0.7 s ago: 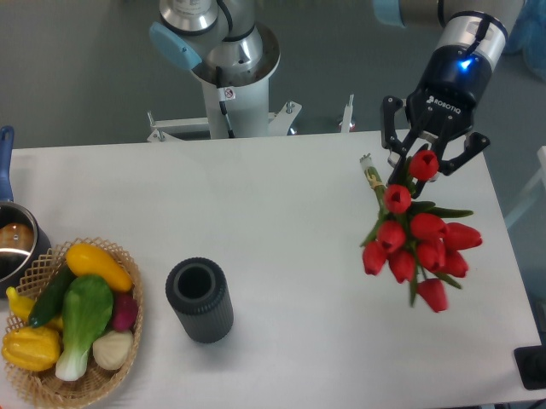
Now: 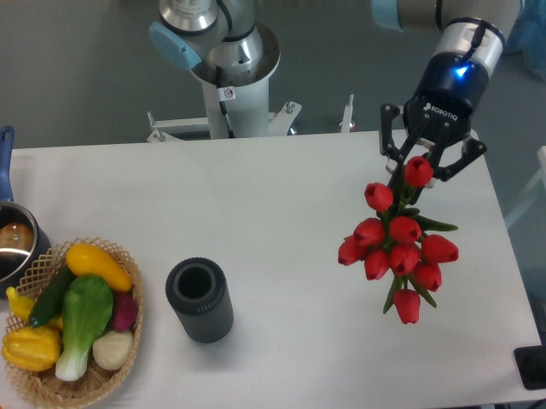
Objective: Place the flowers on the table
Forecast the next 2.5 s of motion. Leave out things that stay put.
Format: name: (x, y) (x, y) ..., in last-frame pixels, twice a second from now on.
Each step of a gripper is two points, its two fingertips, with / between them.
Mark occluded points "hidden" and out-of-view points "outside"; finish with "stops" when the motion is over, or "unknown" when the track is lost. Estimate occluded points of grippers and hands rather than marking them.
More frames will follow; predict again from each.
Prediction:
bouquet of red tulips: (398, 242) (391, 271) (379, 293) (362, 305) (345, 318) (336, 325)
black robot gripper: (400, 176)/(418, 182) (389, 205)/(407, 211) (380, 226)/(404, 234) (375, 236)/(412, 250) (370, 246)/(420, 265) (368, 251)/(424, 273)

